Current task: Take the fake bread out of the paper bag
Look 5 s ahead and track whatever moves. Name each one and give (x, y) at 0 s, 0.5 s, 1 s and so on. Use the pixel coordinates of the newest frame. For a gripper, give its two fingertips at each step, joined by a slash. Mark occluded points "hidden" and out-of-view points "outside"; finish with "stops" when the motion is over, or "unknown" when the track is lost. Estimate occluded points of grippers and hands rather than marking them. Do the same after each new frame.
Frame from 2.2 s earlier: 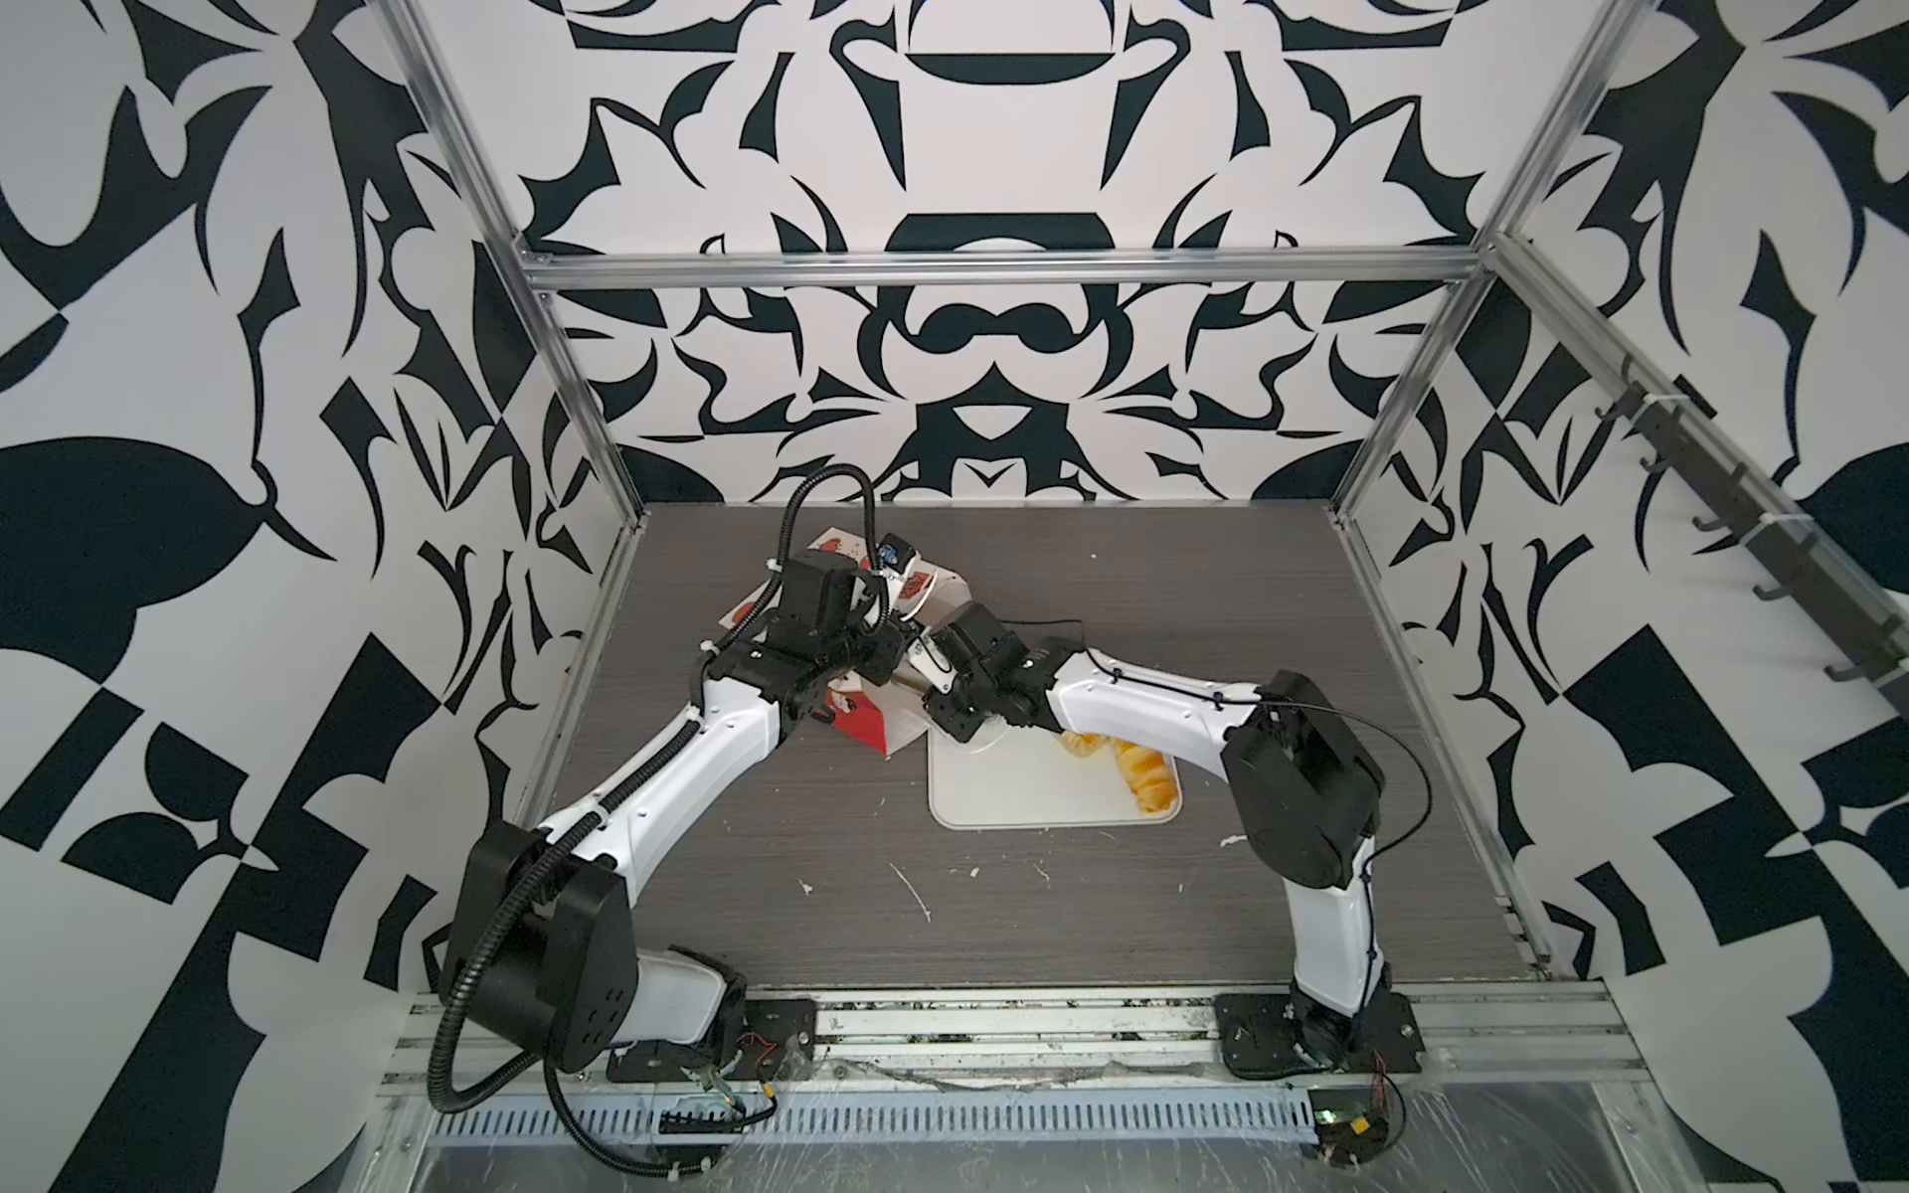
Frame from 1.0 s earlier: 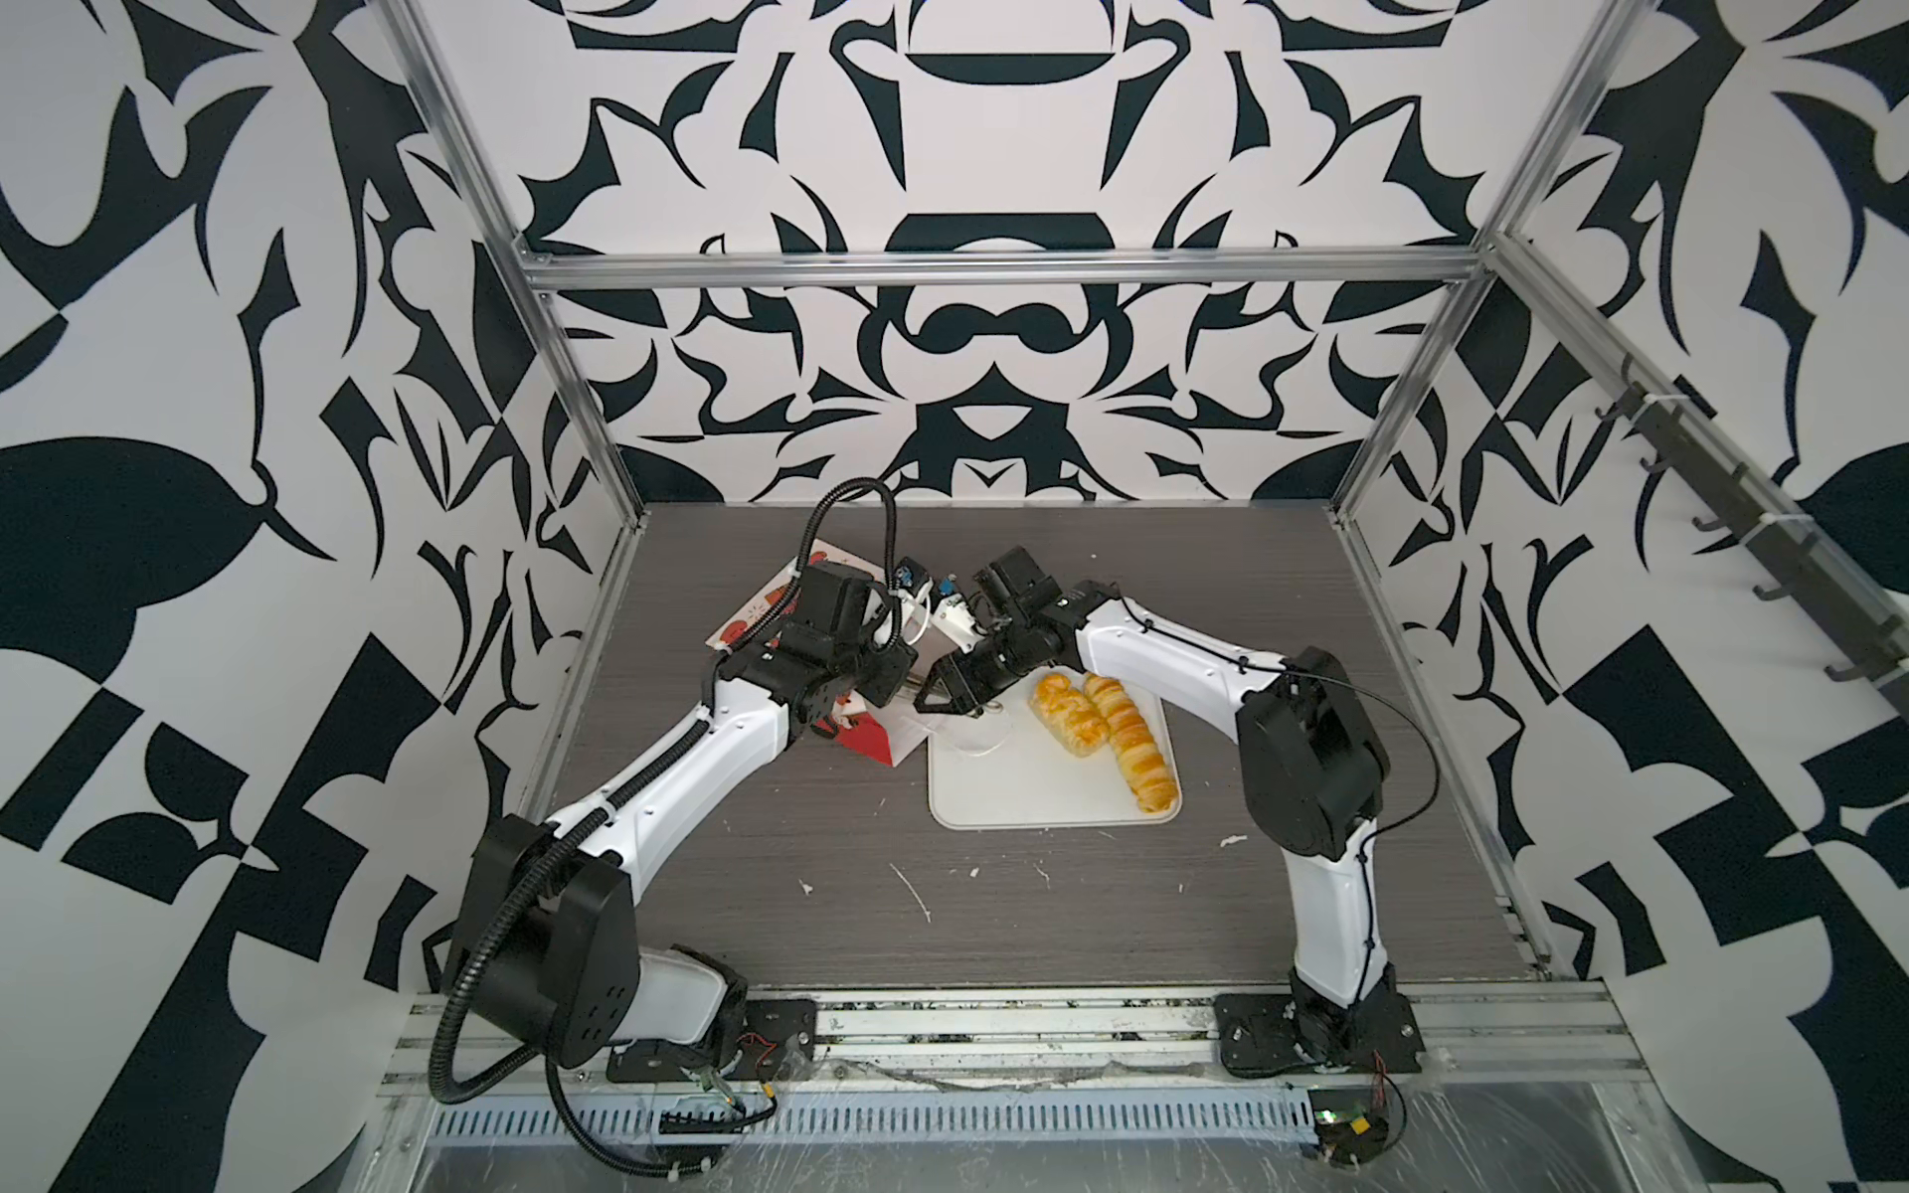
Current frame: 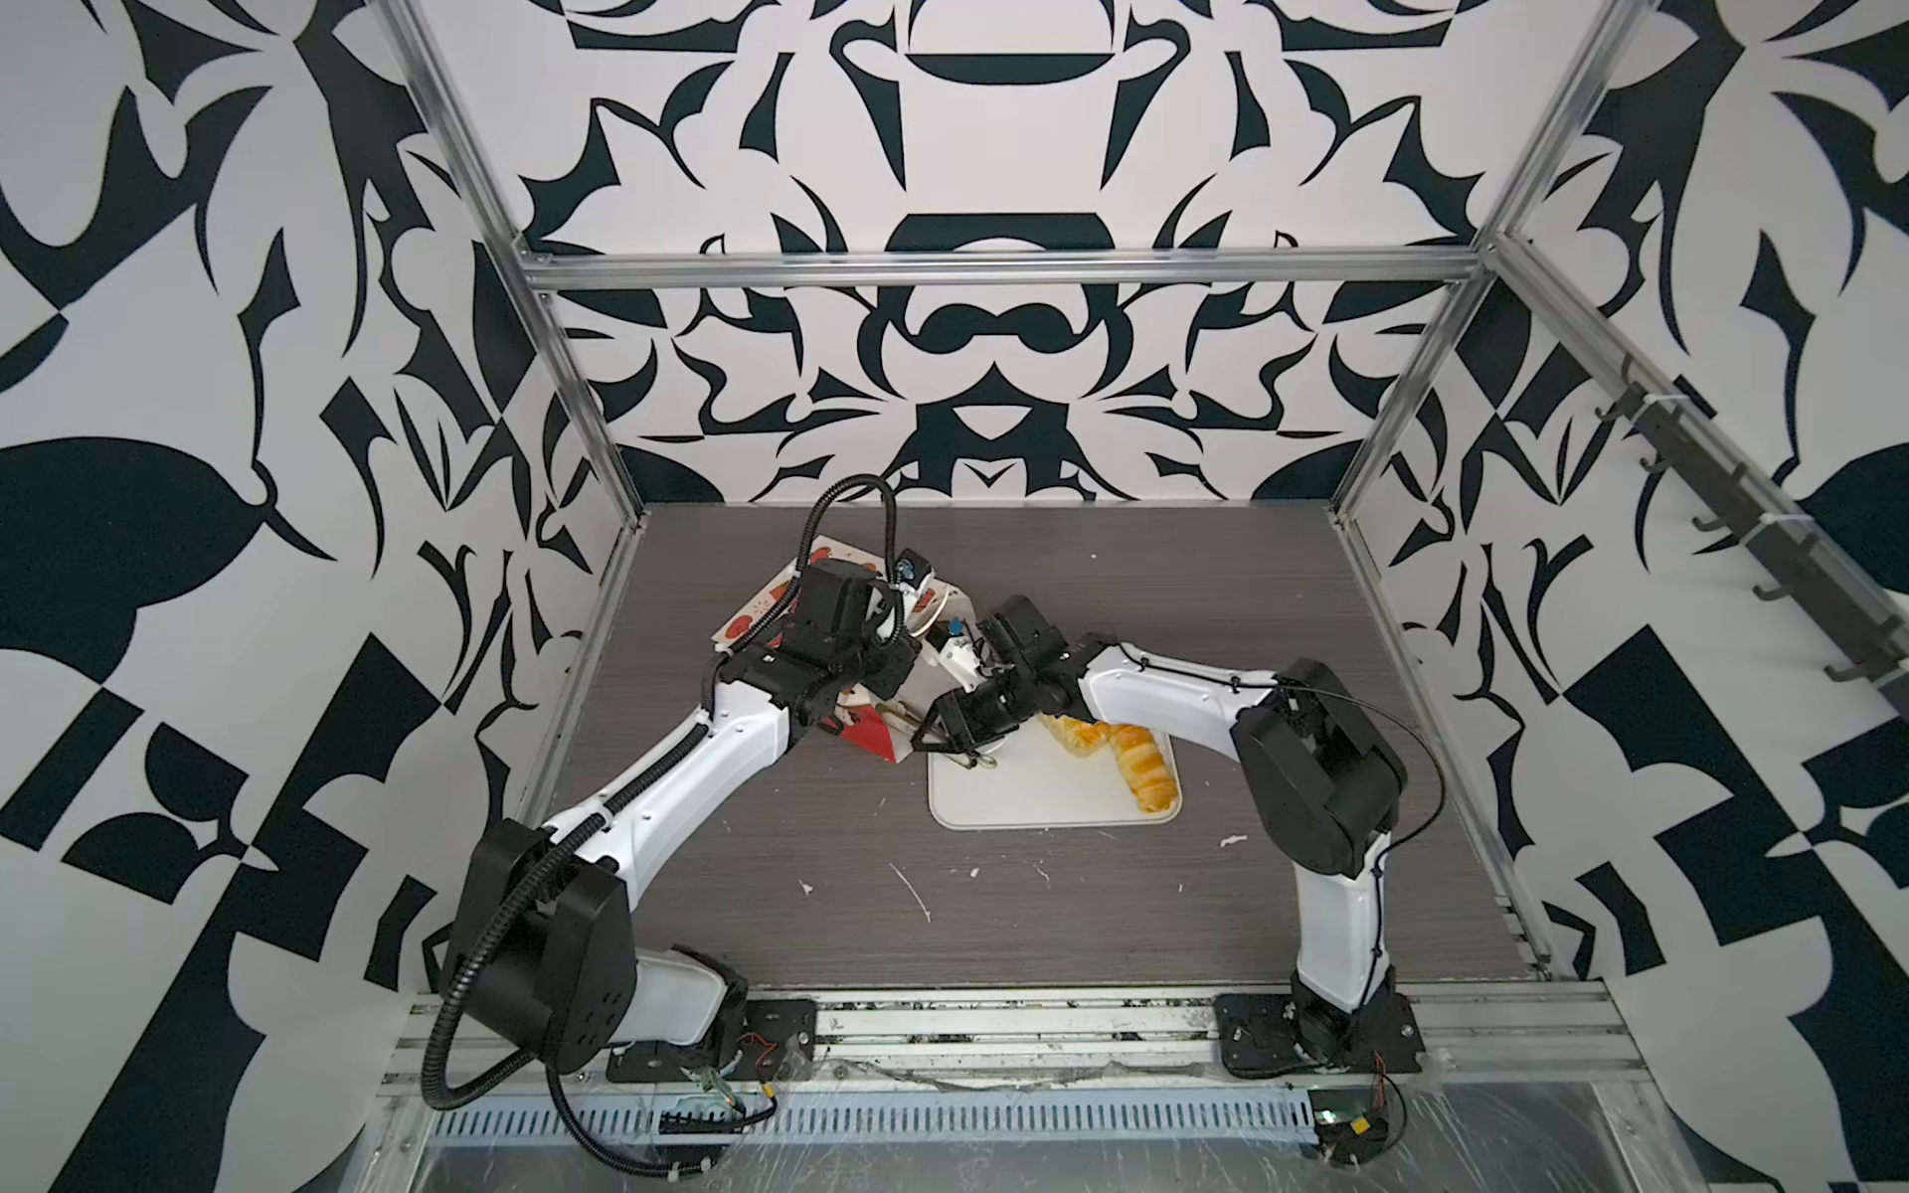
red and white paper bag: (844, 644) (847, 641) (853, 641) (856, 641) (856, 638) (850, 630) (825, 621) (811, 614) stops
round striped bun: hidden hidden hidden hidden (904, 677) (934, 674) (983, 678) (991, 703) (970, 717) stops
white-tipped tongs: (901, 716) (892, 716) (901, 716) (946, 699) (979, 720) (1029, 733) (1076, 748) (1080, 769) (1053, 777) (1047, 774) (1047, 760)
robot's left gripper: (904, 630)/(905, 630) (906, 622)/(907, 622) (903, 625)/(904, 625) (903, 625)/(904, 625) (902, 617)/(902, 617) (899, 605)/(899, 605) (869, 580)/(869, 581) (834, 560)/(834, 561) stops
robot's right gripper: (913, 746)/(932, 739) (902, 747)/(918, 743) (916, 745)/(927, 741) (964, 730)/(977, 726) (990, 747)/(1002, 743) (1037, 766)/(1049, 760) (1091, 768)/(1105, 761) (1085, 808)/(1099, 802) (1053, 807)/(1066, 802) (1049, 802)/(1067, 794) (1059, 790)/(1081, 781)

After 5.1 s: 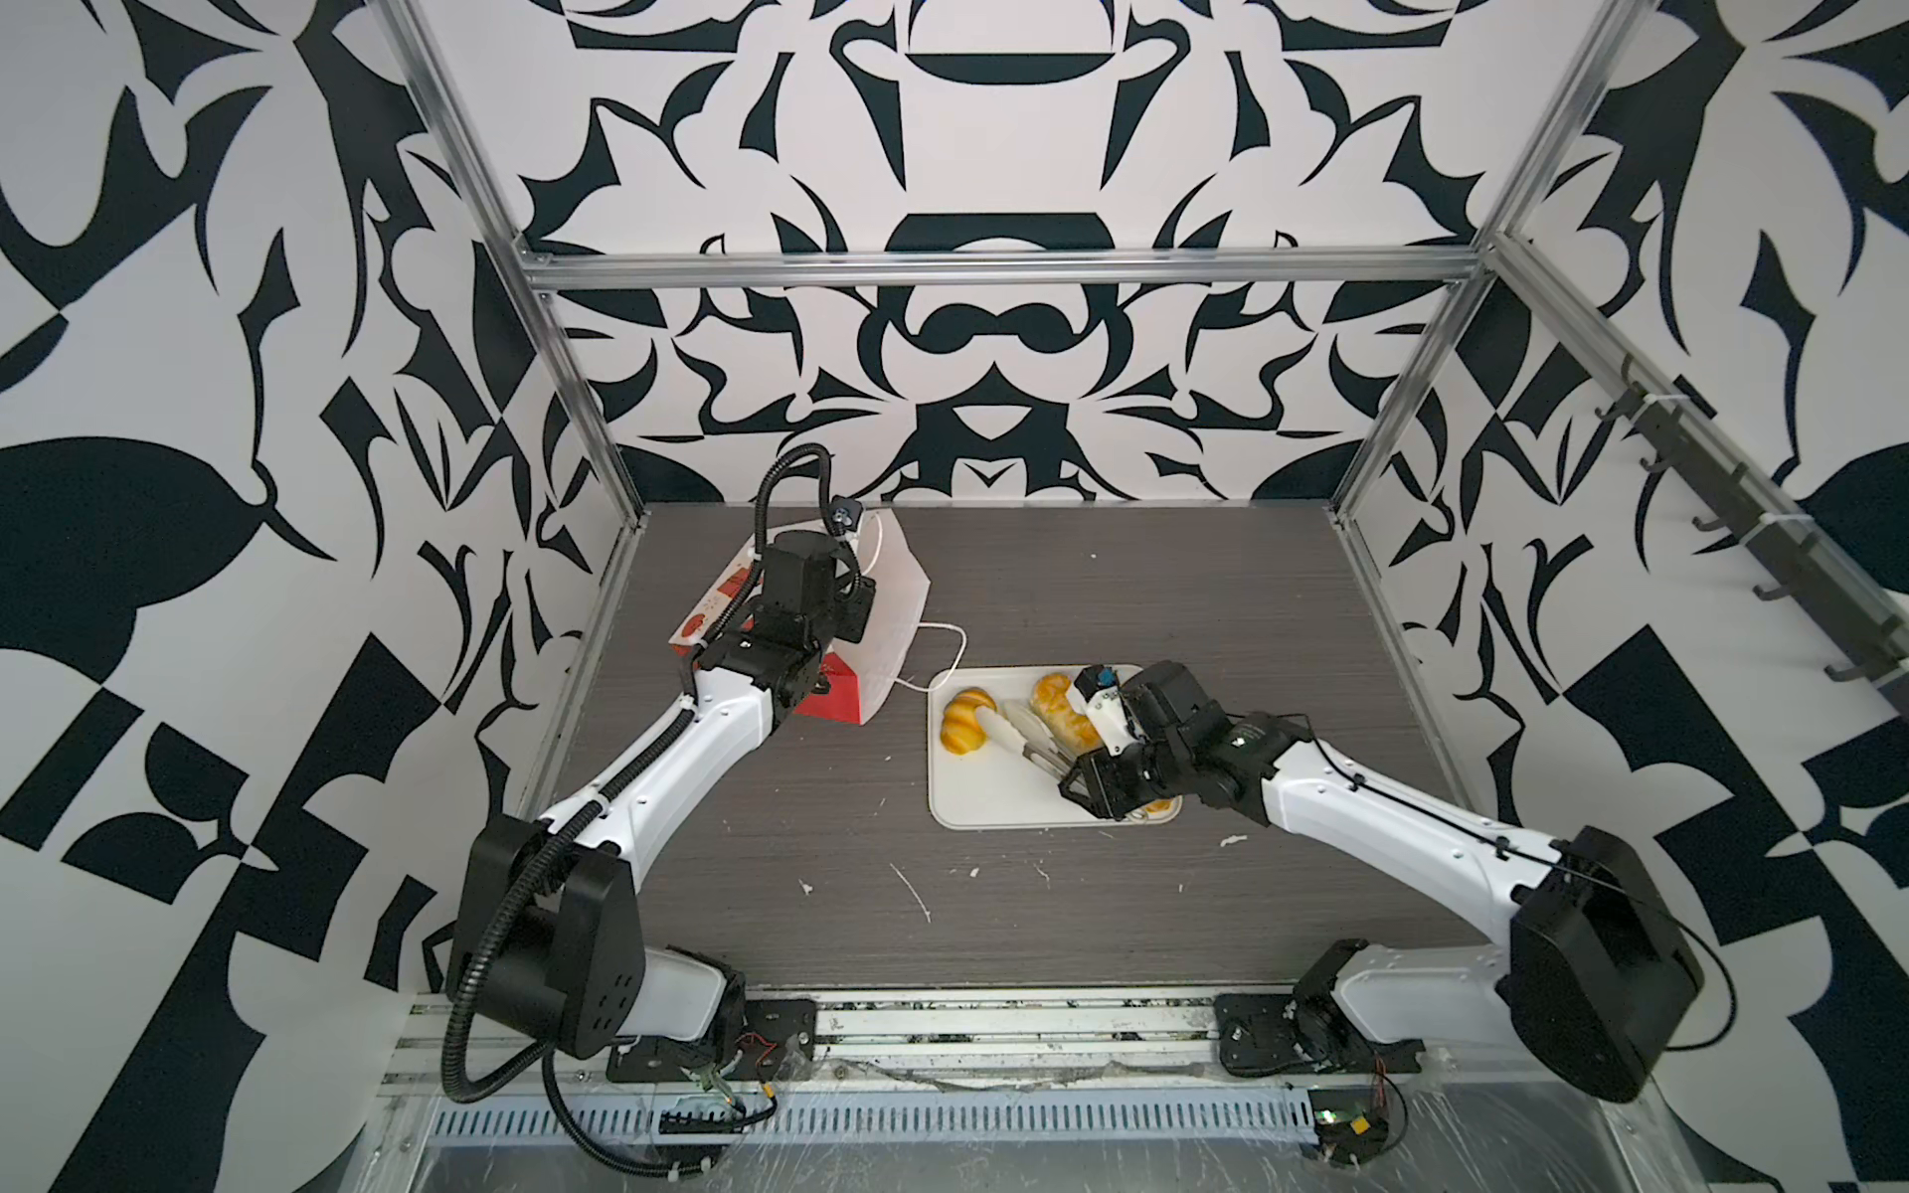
red and white paper bag: (811, 614) (814, 617) (820, 623) (835, 620) (849, 609) (851, 615) stops
white-tipped tongs: (1047, 758) (1035, 716) (971, 705) (937, 725) (911, 718) (910, 722) (919, 731) (933, 737) (949, 708) (959, 689) (955, 681)
robot's left gripper: (839, 566)/(839, 566) (846, 569)/(846, 569) (860, 583)/(860, 583) (877, 580)/(877, 581) (914, 550)/(914, 550) (952, 553)/(952, 553) (903, 593)/(904, 593) (885, 620)/(885, 620) (879, 612)/(879, 612) (886, 603)/(886, 603) (878, 593)/(878, 594)
robot's right gripper: (1062, 790)/(1084, 781) (1044, 745)/(1064, 731) (986, 734)/(1003, 719) (953, 756)/(968, 743) (914, 759)/(927, 749) (902, 749)/(913, 742) (924, 773)/(938, 764) (952, 772)/(966, 759) (985, 726)/(998, 709) (1000, 710)/(1011, 694) (984, 715)/(995, 702)

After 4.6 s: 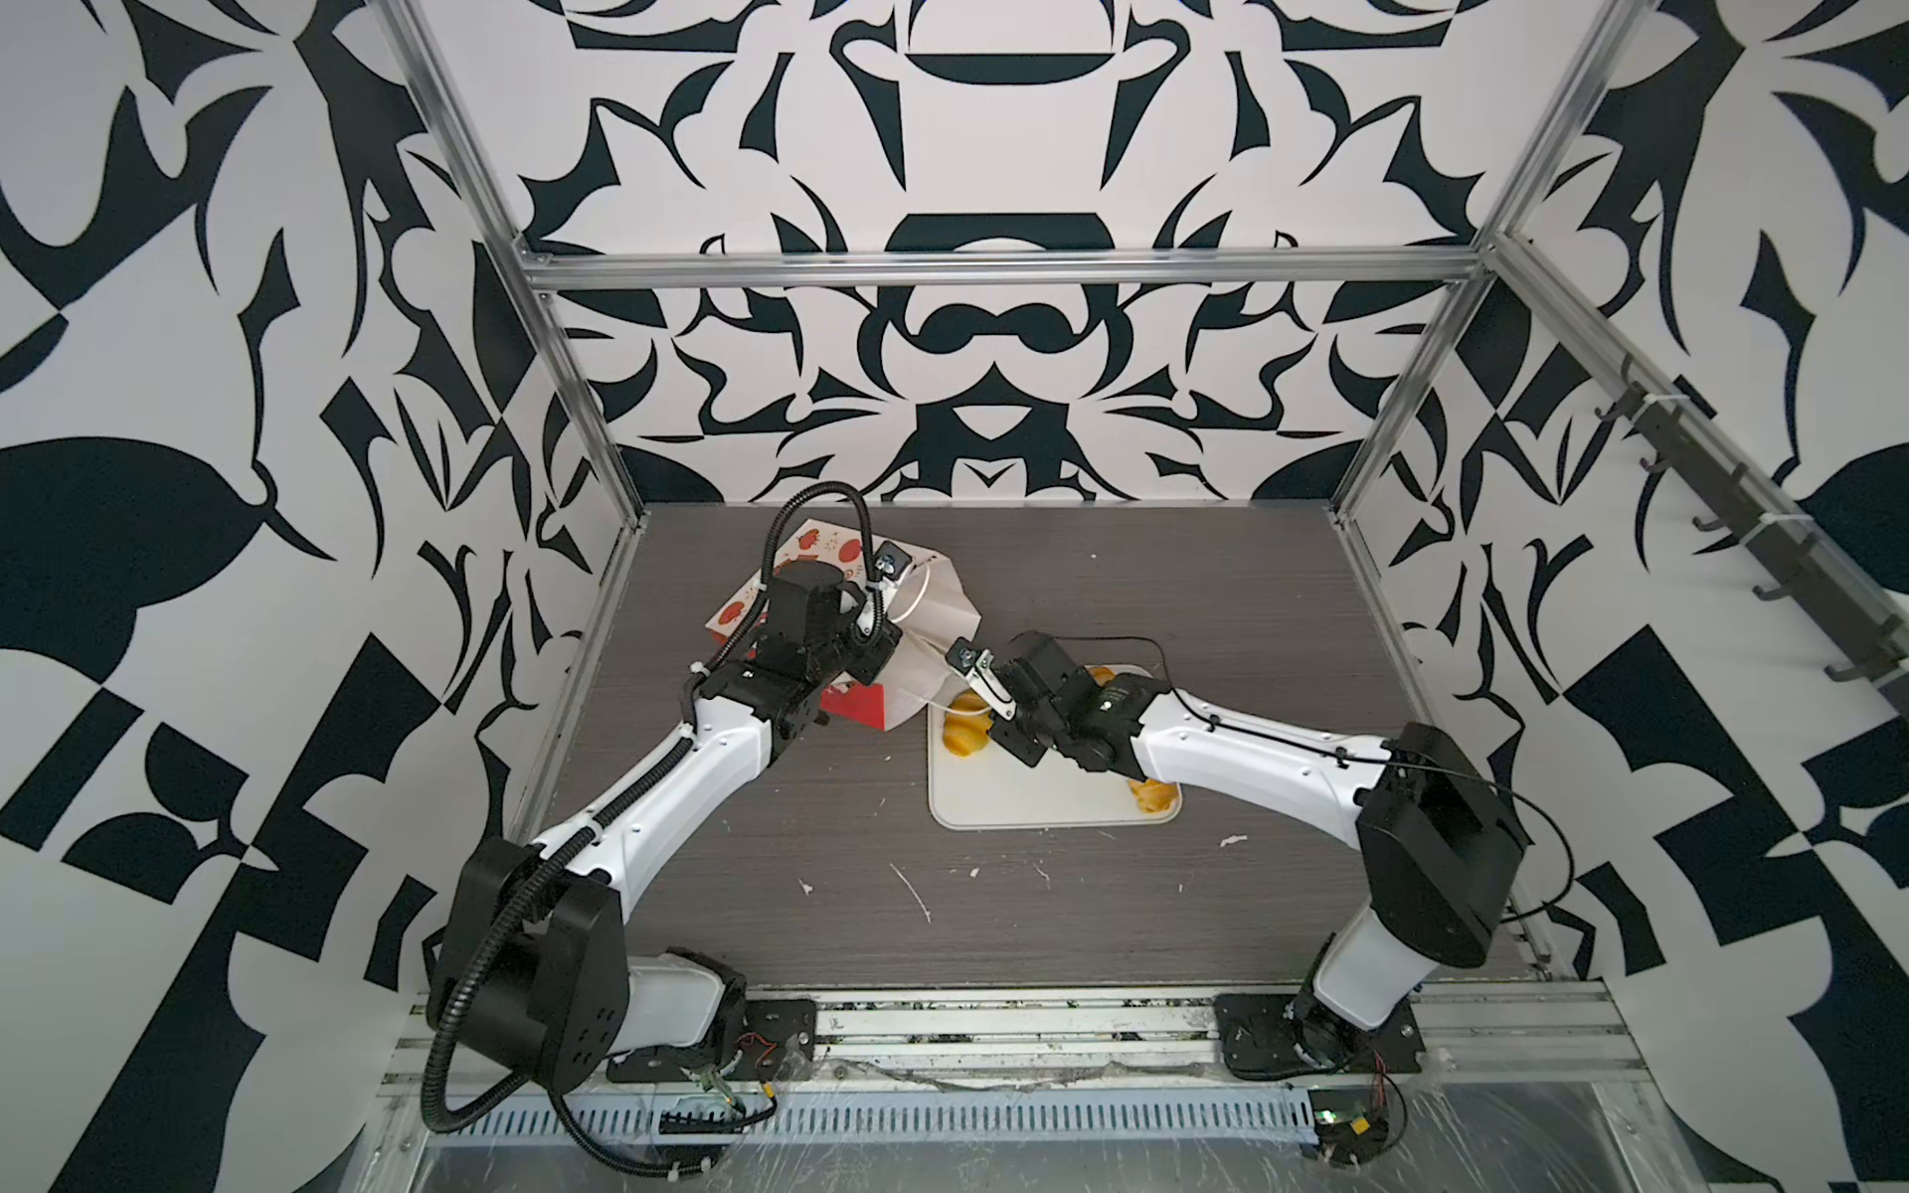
white-tipped tongs: (960, 686) (953, 679) (947, 672) (940, 665) (898, 677) (892, 665) (886, 662) (881, 657) (877, 653) stops
robot's right gripper: (1003, 706)/(1014, 691) (974, 715)/(985, 705) (987, 718)/(998, 718) (956, 695)/(965, 700) (908, 696)/(919, 707) (903, 683)/(915, 694) (899, 672)/(909, 684) (893, 677)/(903, 690) (893, 684)/(904, 697) (892, 678)/(903, 692) (875, 670)/(885, 683)

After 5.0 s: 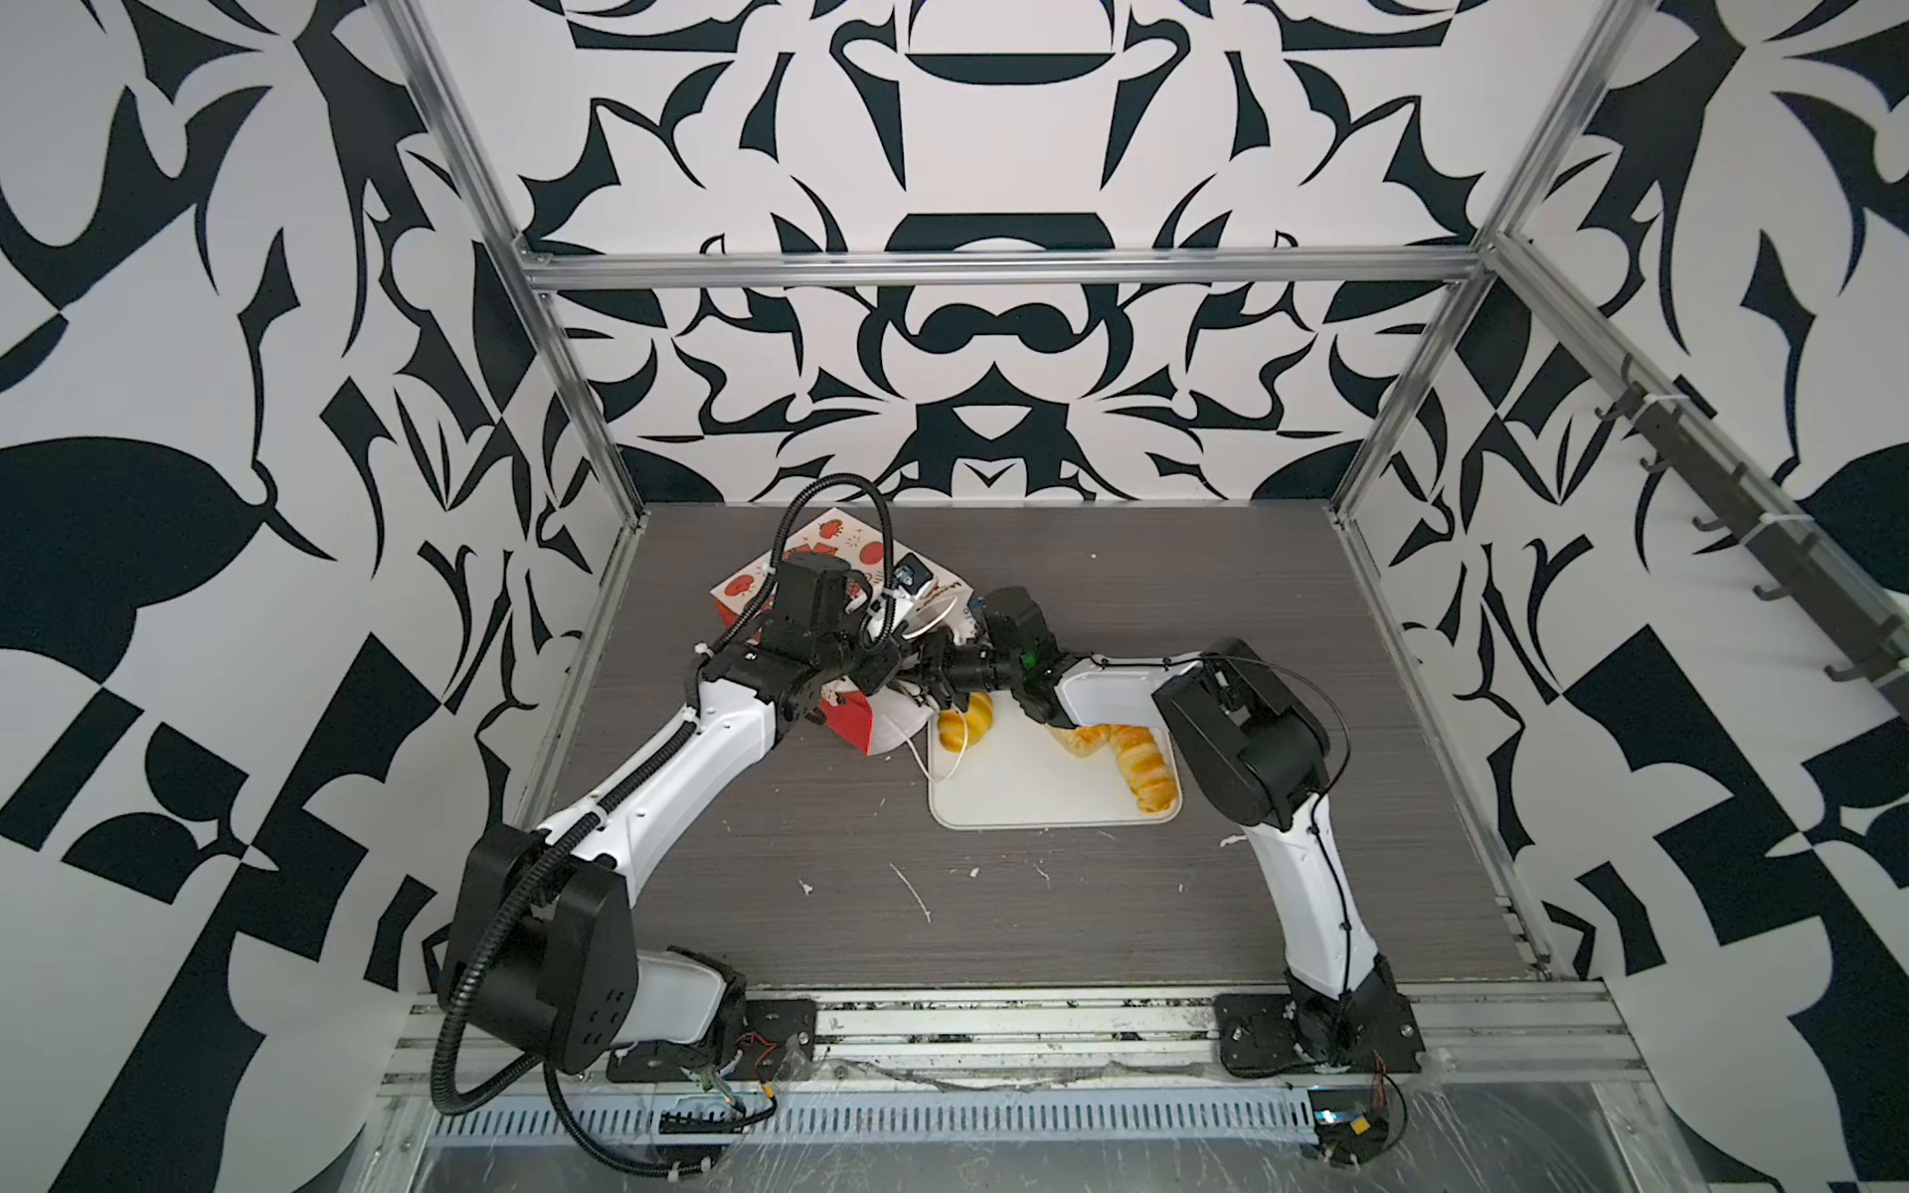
white-tipped tongs: (871, 644) (869, 644) (868, 644) (878, 655) (891, 656) (901, 660) (908, 665) (934, 665) (975, 678) (996, 686) (999, 689)
robot's left gripper: (905, 623)/(905, 623) (904, 622)/(905, 622) (902, 622)/(902, 623) (900, 615)/(900, 615) (897, 603)/(897, 603) (900, 600)/(900, 601) (910, 599)/(910, 600) (902, 586)/(902, 586) stops
robot's right gripper: (875, 670)/(885, 683) (875, 667)/(882, 678) (874, 669)/(881, 678) (890, 676)/(897, 684) (905, 678)/(913, 685) (918, 679)/(927, 684) (926, 686)/(936, 693) (947, 696)/(957, 701) (990, 702)/(1001, 705) (1007, 718)/(1018, 720) (1004, 717)/(1016, 719)

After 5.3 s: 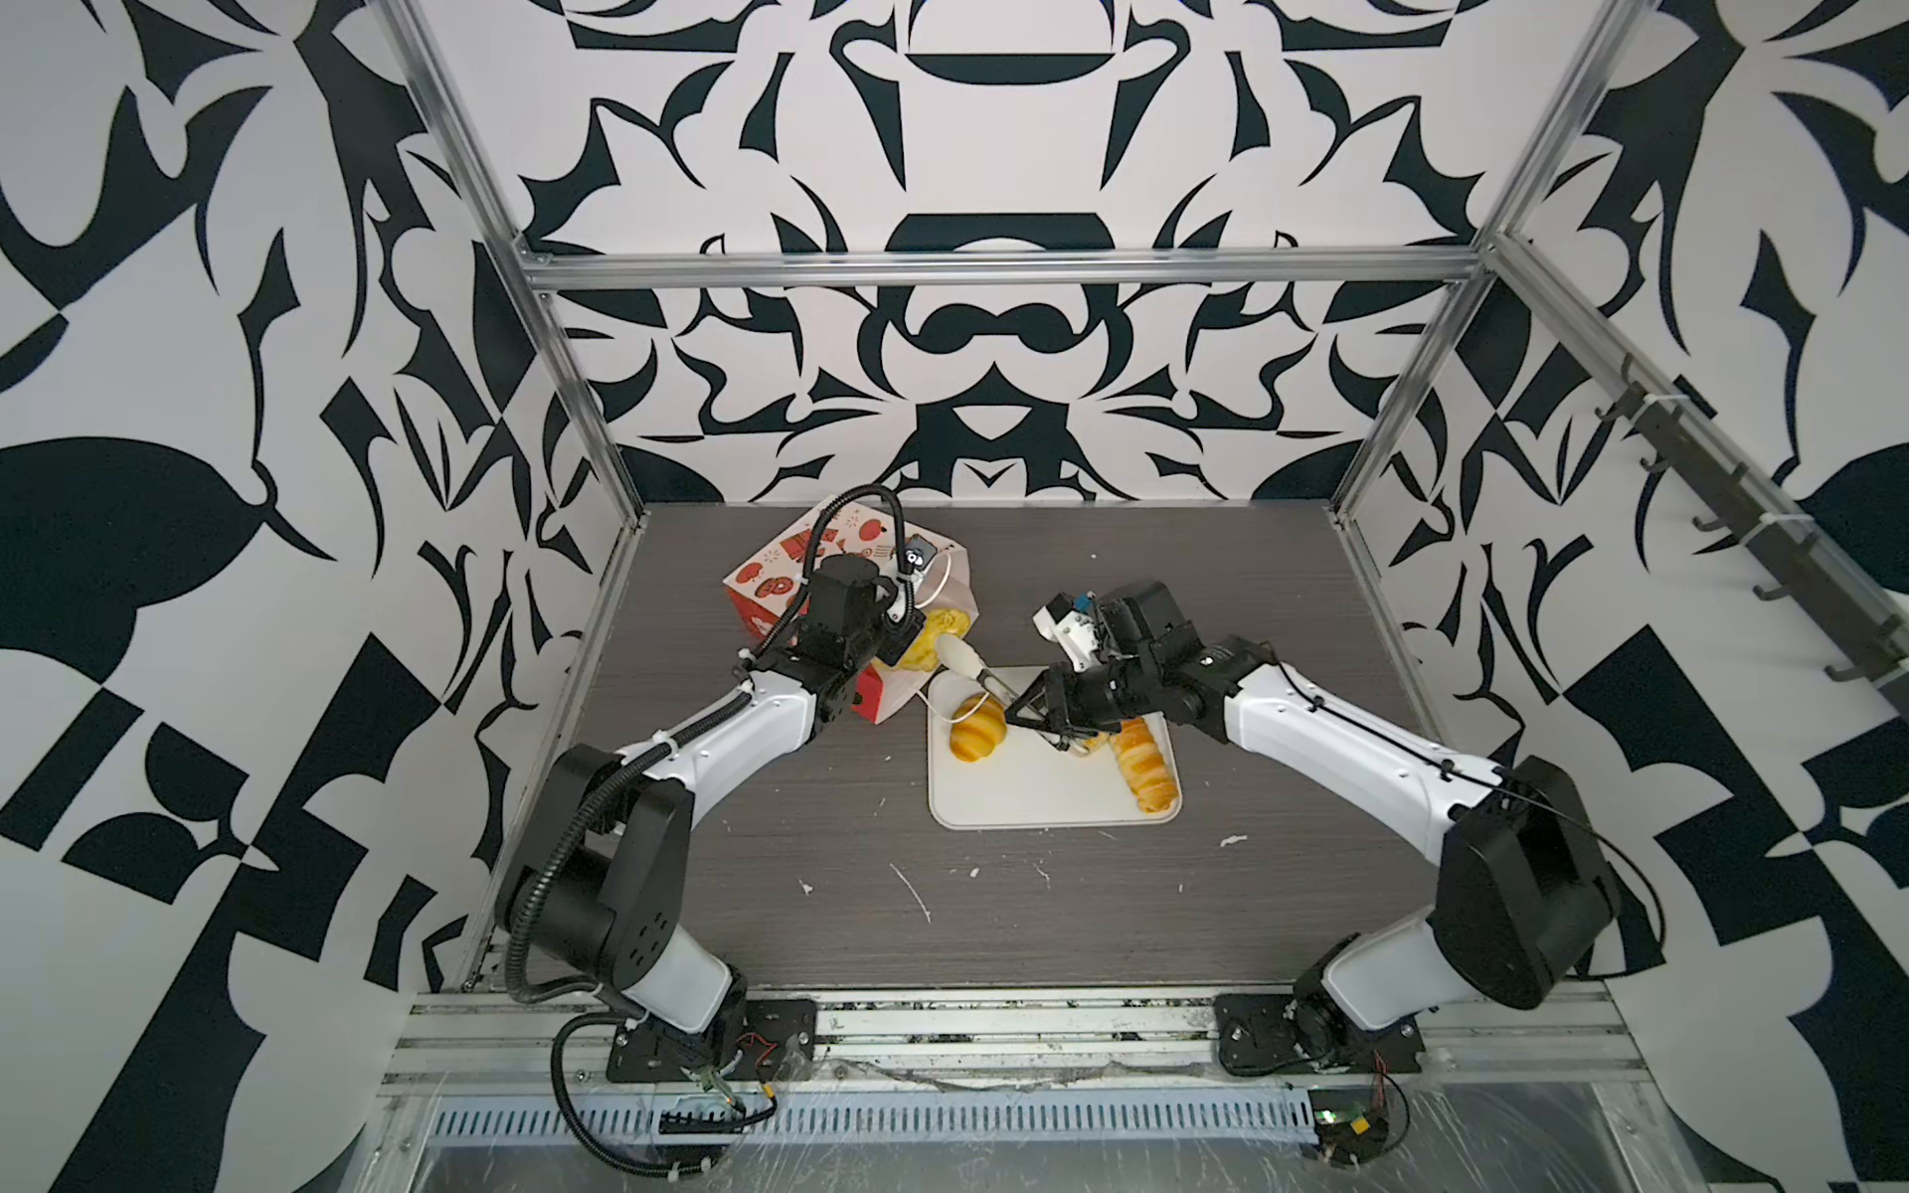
flat yellow bread: (928, 638) (937, 632) (966, 632) (1018, 646) (1046, 695) (1050, 762) (1049, 802) (1037, 798) stops
white-tipped tongs: (999, 689) (1020, 686) (1062, 692) (1125, 713) (1160, 759) (1168, 814) (1166, 845) (1151, 834) (1135, 818) (1131, 804) (1141, 830)
robot's right gripper: (1008, 717)/(1019, 718) (1027, 714)/(1039, 714) (1069, 717)/(1083, 716) (1127, 733)/(1143, 729) (1171, 785)/(1187, 782) (1179, 849)/(1196, 847) (1165, 870)/(1180, 870) (1150, 856)/(1166, 858) (1130, 839)/(1152, 843) (1127, 820)/(1151, 826) (1143, 842)/(1156, 845)

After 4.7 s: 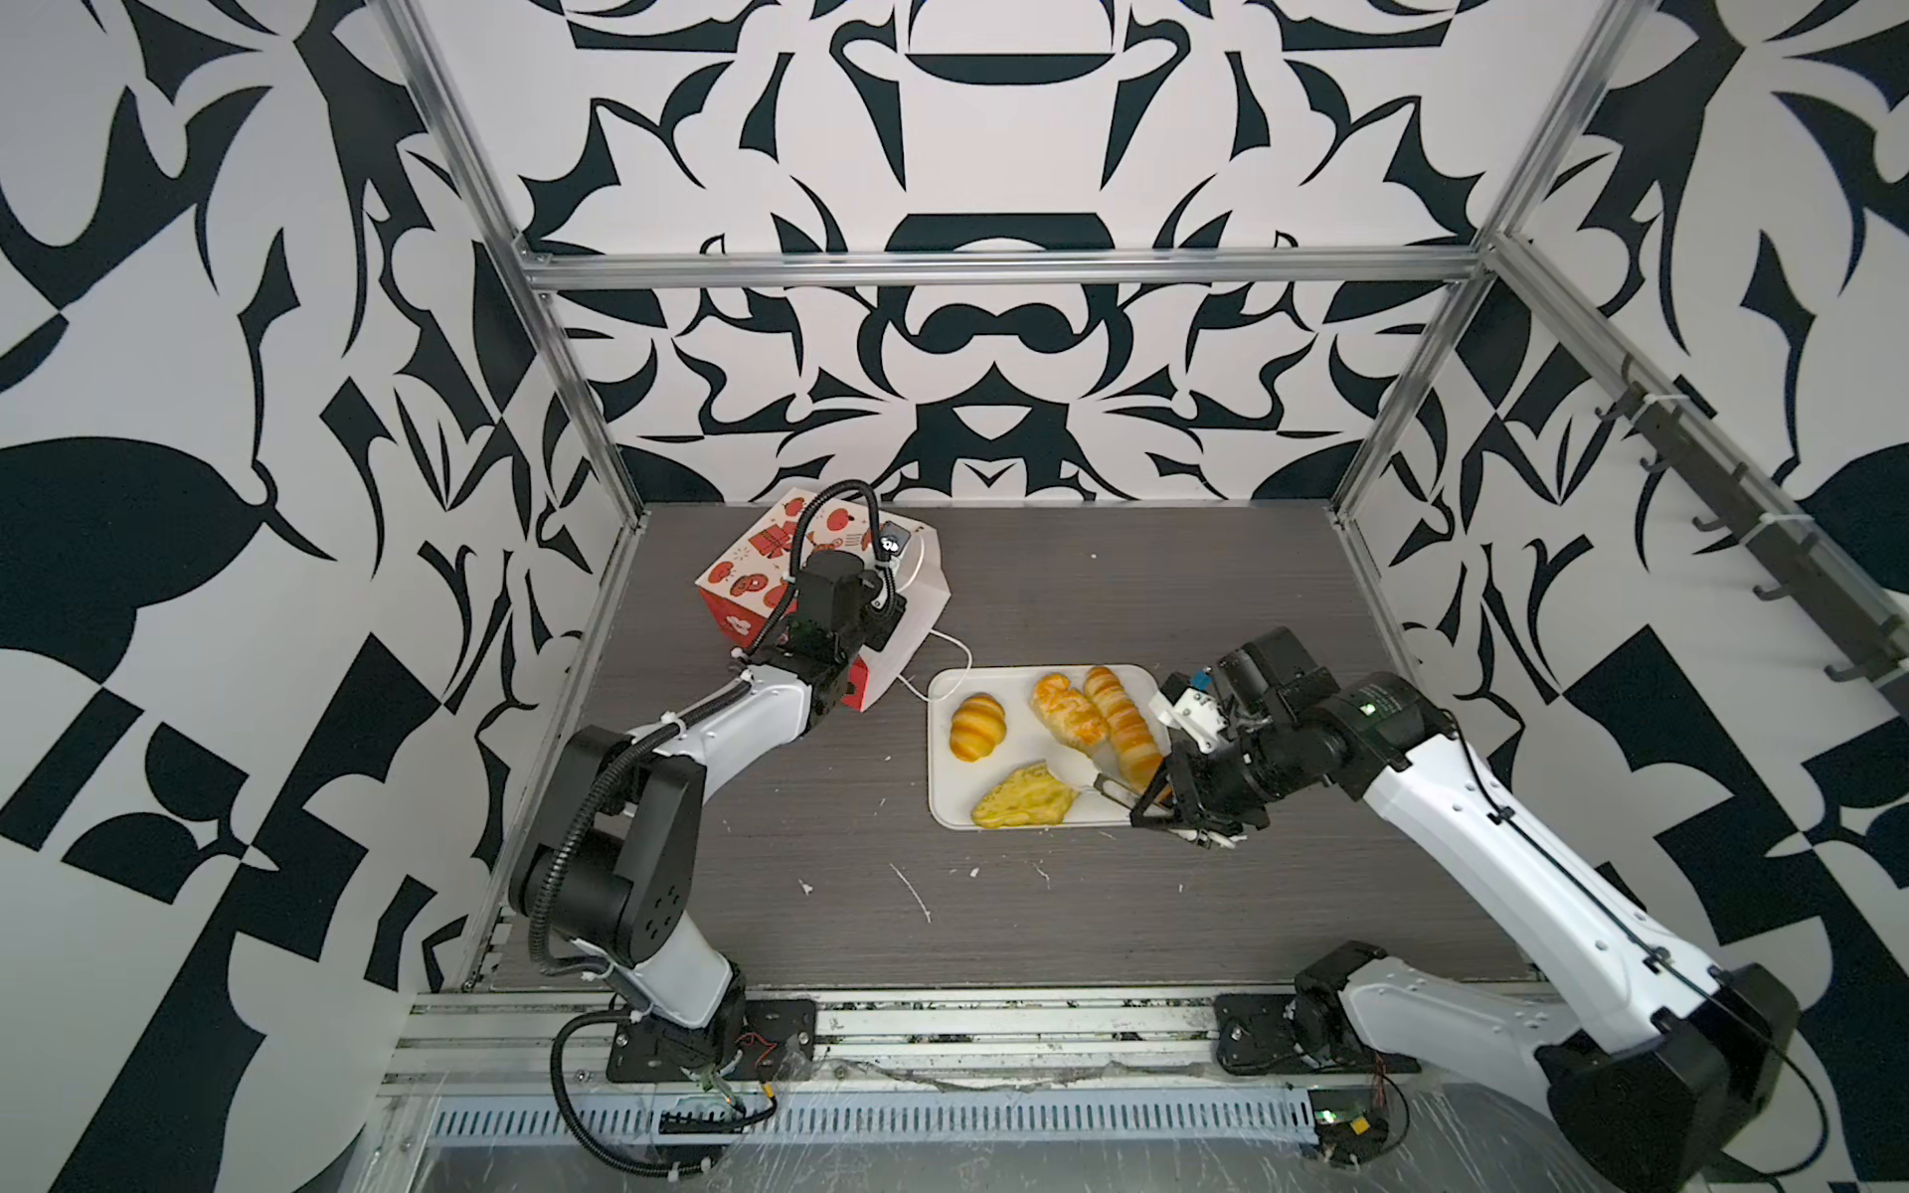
white-tipped tongs: (1134, 799) (1145, 850) (1139, 859) (1118, 814) (1110, 790) (1139, 823) (1154, 807) (1149, 830) (1142, 840) (1135, 846) (1131, 850)
robot's right gripper: (1132, 819)/(1149, 823) (1147, 872)/(1161, 876) (1140, 881)/(1154, 884) (1121, 836)/(1134, 839) (1110, 811)/(1122, 814) (1141, 845)/(1154, 847) (1156, 821)/(1170, 816) (1146, 845)/(1160, 841) (1144, 893)/(1166, 893) (1134, 884)/(1159, 885) (1128, 866)/(1152, 871)

